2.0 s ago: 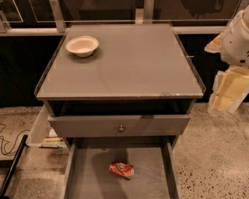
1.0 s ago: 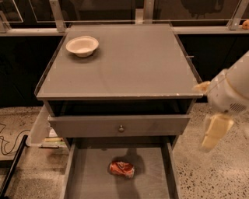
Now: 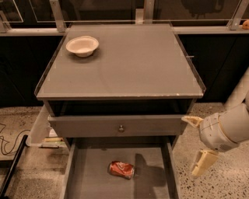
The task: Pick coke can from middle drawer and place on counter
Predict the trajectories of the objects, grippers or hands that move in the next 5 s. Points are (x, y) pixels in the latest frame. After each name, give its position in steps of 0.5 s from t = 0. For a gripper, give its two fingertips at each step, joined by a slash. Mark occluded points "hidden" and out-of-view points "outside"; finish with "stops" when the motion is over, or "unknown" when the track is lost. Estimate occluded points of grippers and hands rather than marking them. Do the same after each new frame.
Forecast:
robot gripper: (182, 118)/(193, 176) (169, 126)/(179, 182) (158, 135)/(162, 187) (152, 141)/(153, 189) (149, 145)/(150, 192) (143, 148)/(141, 192) (139, 151)/(133, 192) (135, 153)/(129, 190) (131, 157)/(126, 186) (128, 161)/(123, 181) (127, 161)/(123, 179)

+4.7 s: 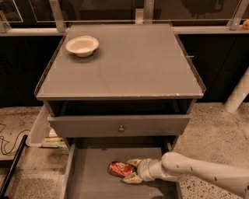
red coke can: (122, 170) (122, 168) (123, 167) (126, 167) (132, 163) (143, 151) (153, 134) (159, 121) (159, 120) (156, 116) (155, 114)
robot gripper: (126, 162)/(123, 180) (127, 161)/(123, 178) (128, 160)/(124, 176) (131, 160)/(127, 176) (137, 155)/(135, 173) (148, 142)/(146, 161) (158, 124)/(157, 146) (164, 110)/(163, 134) (163, 108)/(163, 133) (160, 105)/(161, 129) (159, 103)/(160, 127)

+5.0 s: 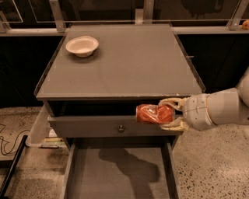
red coke can: (155, 114) (154, 108) (156, 91) (158, 69) (147, 59) (136, 58) (133, 62) (132, 65) (133, 68) (132, 70) (132, 72)
robot gripper: (159, 103)/(160, 127) (158, 96)/(159, 121) (160, 79)/(161, 104) (162, 57)/(163, 82) (151, 48)/(154, 72) (140, 47)/(144, 70) (139, 51)/(140, 72) (137, 55)/(137, 74) (137, 58)/(137, 77) (137, 60)/(136, 79) (137, 57)/(139, 87)

